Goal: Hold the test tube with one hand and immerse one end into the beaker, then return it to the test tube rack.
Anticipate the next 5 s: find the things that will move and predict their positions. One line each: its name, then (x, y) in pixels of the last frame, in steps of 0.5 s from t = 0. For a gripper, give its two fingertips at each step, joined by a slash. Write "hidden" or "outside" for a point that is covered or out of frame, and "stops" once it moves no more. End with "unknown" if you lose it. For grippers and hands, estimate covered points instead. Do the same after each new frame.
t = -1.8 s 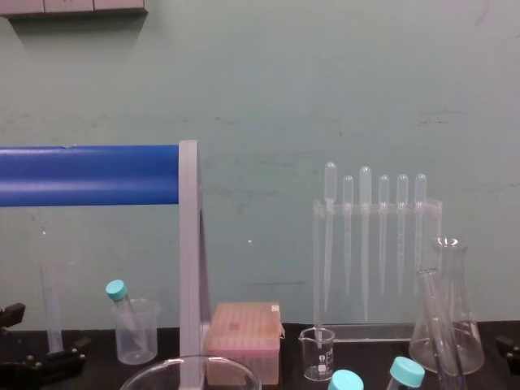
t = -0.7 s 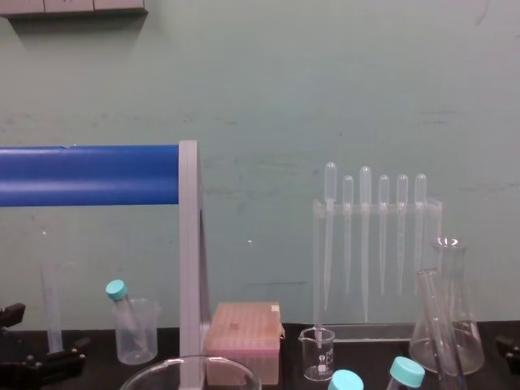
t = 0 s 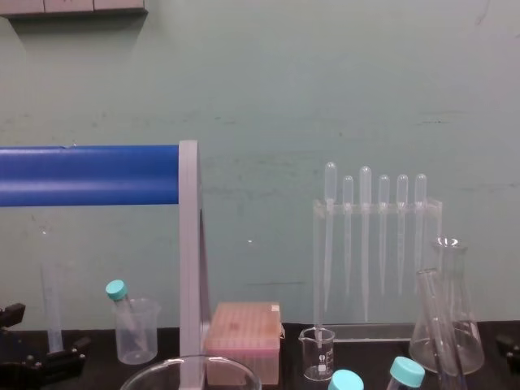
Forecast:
glass test tube: (447, 366) (447, 366) (447, 366) (447, 366) (447, 366) (447, 366) (447, 366) (447, 366) (449, 365) (456, 363) (456, 347)
right gripper: (499, 344)/(518, 311) (495, 249)/(518, 221) (458, 265)/(488, 235) (421, 280)/(456, 249) (412, 300)/(448, 267) (405, 315)/(442, 282) (405, 315)/(442, 282) (407, 312)/(439, 283) (413, 305)/(434, 287) (418, 301)/(431, 289) (422, 278)/(434, 267)

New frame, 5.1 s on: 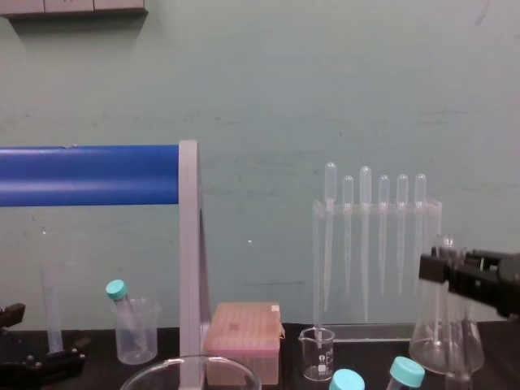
glass test tube: (456, 340) (461, 252) (434, 253) (437, 251) (438, 249) (438, 249) (429, 243) (344, 200) (236, 165) (209, 227) (191, 276)
right gripper: (423, 267)/(435, 257) (439, 164)/(453, 158) (414, 171)/(427, 165) (415, 169)/(429, 162) (416, 167)/(430, 161) (416, 167)/(430, 161) (408, 161)/(422, 155) (327, 111)/(340, 106) (212, 58)/(228, 54) (181, 122)/(194, 116) (159, 176)/(171, 168)

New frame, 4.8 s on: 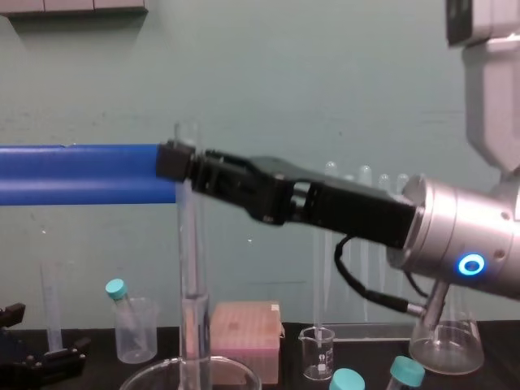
glass test tube: (193, 264) (189, 295) (186, 325) (184, 344) stops
right gripper: (162, 161)/(174, 154) (154, 199)/(166, 190) (147, 237)/(159, 226) (143, 259)/(154, 248) stops

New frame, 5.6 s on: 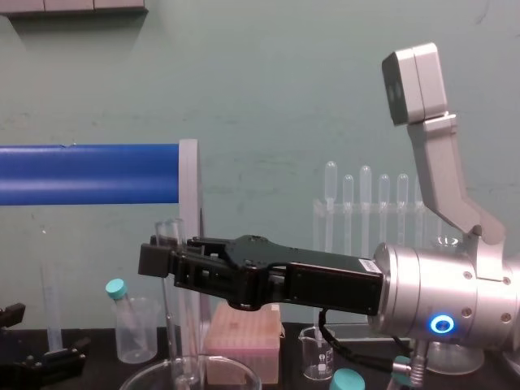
glass test tube: (184, 344) (184, 344) (184, 344) (184, 344) (184, 344) (184, 344) (184, 344) (184, 344) (184, 339) (204, 268) (258, 123)
right gripper: (144, 259)/(155, 248) (144, 259)/(155, 248) (144, 259)/(155, 248) (144, 259)/(155, 248) (144, 259)/(155, 248) (144, 259)/(155, 248) (144, 259)/(155, 248) (144, 259)/(155, 248) (145, 254)/(157, 243) (173, 176)/(185, 168) (235, 31)/(249, 29)

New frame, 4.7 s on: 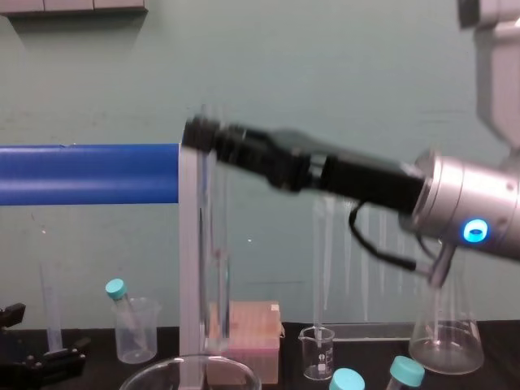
glass test tube: (215, 230) (288, 98) (415, 149) (493, 207) (472, 280) (464, 311) (456, 339) (454, 354) (456, 356) (450, 364) (449, 365)
right gripper: (188, 134)/(200, 128) (266, 6)/(280, 6) (392, 53)/(408, 51) (468, 111)/(483, 106) (441, 191)/(454, 184) (432, 229)/(443, 221) (423, 264)/(434, 256) (419, 283)/(430, 274) (417, 282)/(429, 272) (410, 286)/(432, 268) (428, 221)/(463, 203)

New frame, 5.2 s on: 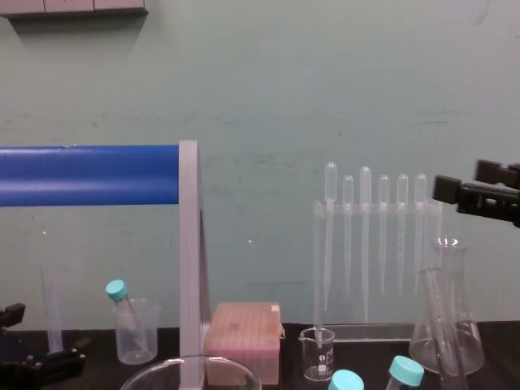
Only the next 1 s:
right gripper: (437, 188)/(478, 171) (481, 323)/(518, 294) (477, 336)/(518, 305)

